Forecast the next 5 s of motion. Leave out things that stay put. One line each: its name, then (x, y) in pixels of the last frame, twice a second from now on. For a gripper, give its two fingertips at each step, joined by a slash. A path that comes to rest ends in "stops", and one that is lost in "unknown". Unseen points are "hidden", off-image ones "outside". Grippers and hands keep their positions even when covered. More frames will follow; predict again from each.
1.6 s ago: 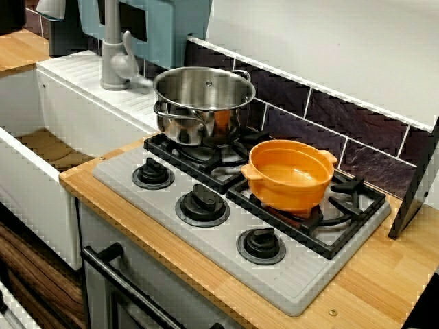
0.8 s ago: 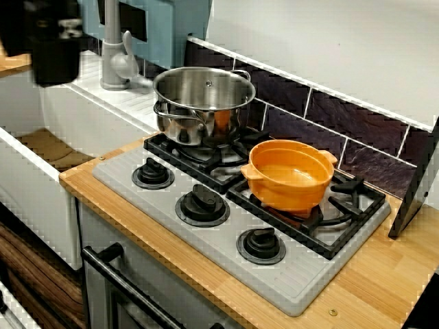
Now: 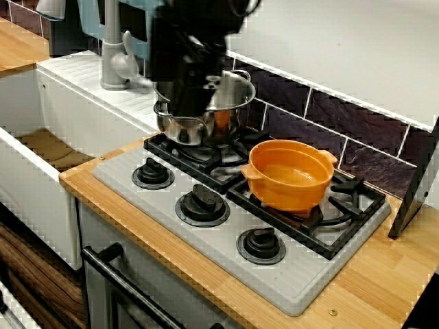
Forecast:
orange pot: (289, 175) (289, 175) (289, 175) (289, 175) (289, 175) (289, 175) (289, 175) (288, 176) (282, 177) (269, 180) (265, 181)
black robot gripper: (163, 79)/(187, 114) (189, 82)/(210, 113) (215, 86)/(233, 112) (217, 80)/(246, 104) (215, 95)/(246, 120) (224, 107)/(256, 132) (239, 120)/(272, 143) (246, 135)/(277, 161) (219, 147)/(254, 170) (229, 154)/(241, 163) (230, 156)/(237, 162)

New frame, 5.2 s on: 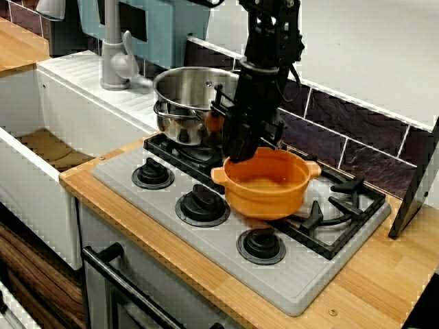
orange pot: (265, 183) (273, 139) (287, 103) (296, 99) (296, 139) (290, 169) (288, 172) stops
black robot gripper: (230, 156)/(237, 162) (236, 109)/(245, 114) (248, 71)/(257, 76) (257, 64)/(266, 70) (262, 105)/(270, 111) (263, 131)/(272, 137) (259, 125)/(280, 136) (256, 109)/(288, 125) (265, 61)/(298, 77) (284, 16)/(318, 32) (299, 43)/(333, 62)

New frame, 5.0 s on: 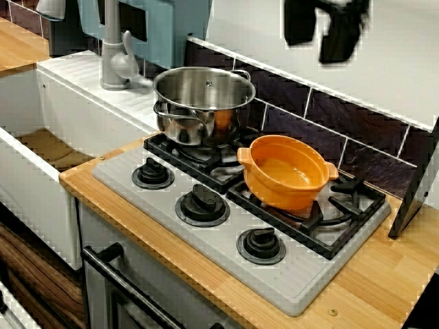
orange pot: (287, 172) (287, 172) (287, 172) (287, 172) (287, 172) (287, 172) (287, 172) (287, 172) (287, 172) (287, 172) (277, 170)
black robot gripper: (299, 43)/(333, 62) (308, 112)/(338, 143) (294, 148)/(322, 183) (288, 118)/(312, 150) (278, 63)/(297, 91) (300, 79)/(307, 107) (308, 145)/(302, 176) (290, 153)/(280, 185) (279, 164)/(268, 196) (277, 182)/(269, 207) (274, 192)/(269, 202)

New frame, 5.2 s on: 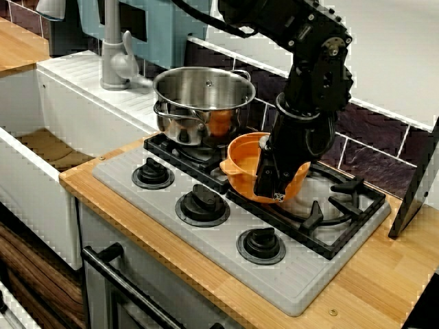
orange pot: (268, 168) (259, 139) (258, 80) (263, 67) (279, 127) (300, 154) (319, 168) (317, 173) (311, 175) stops
black robot gripper: (272, 191)/(268, 199) (261, 157)/(258, 164) (259, 93)/(257, 100) (263, 77)/(261, 84) (281, 140)/(277, 147) (291, 167)/(286, 174) (295, 181)/(289, 186) (294, 176)/(275, 189) (291, 161)/(261, 185) (289, 158)/(262, 184) (287, 161)/(267, 189)

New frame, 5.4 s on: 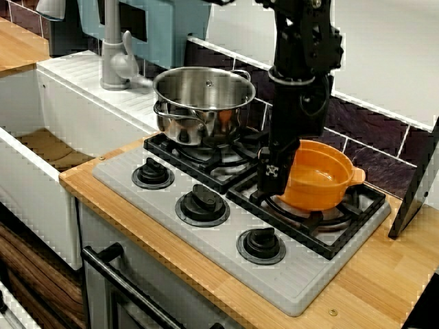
orange pot: (311, 175) (320, 179) (325, 182) (326, 182) (327, 183) (327, 183) (326, 183) (326, 184) (320, 171) (306, 138) (291, 105)
black robot gripper: (286, 164)/(271, 193) (289, 188)/(280, 205) (292, 202)/(285, 212) (306, 179)/(298, 199) (324, 152)/(314, 183) (333, 159)/(324, 192) (332, 179)/(324, 204) (327, 199)/(321, 215) (318, 199)/(312, 208) (301, 166)/(296, 174) (284, 132)/(280, 140)

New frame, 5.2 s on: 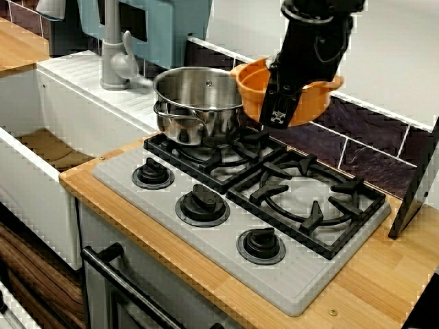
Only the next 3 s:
orange pot: (285, 92) (288, 111) (291, 130) (294, 149) (291, 162) (287, 173) (285, 180)
black robot gripper: (277, 119)/(273, 127) (276, 140)/(272, 148) (276, 162)/(271, 169) (275, 183)/(270, 190) (274, 176)/(265, 191) (274, 163)/(260, 188) (273, 155)/(257, 186)

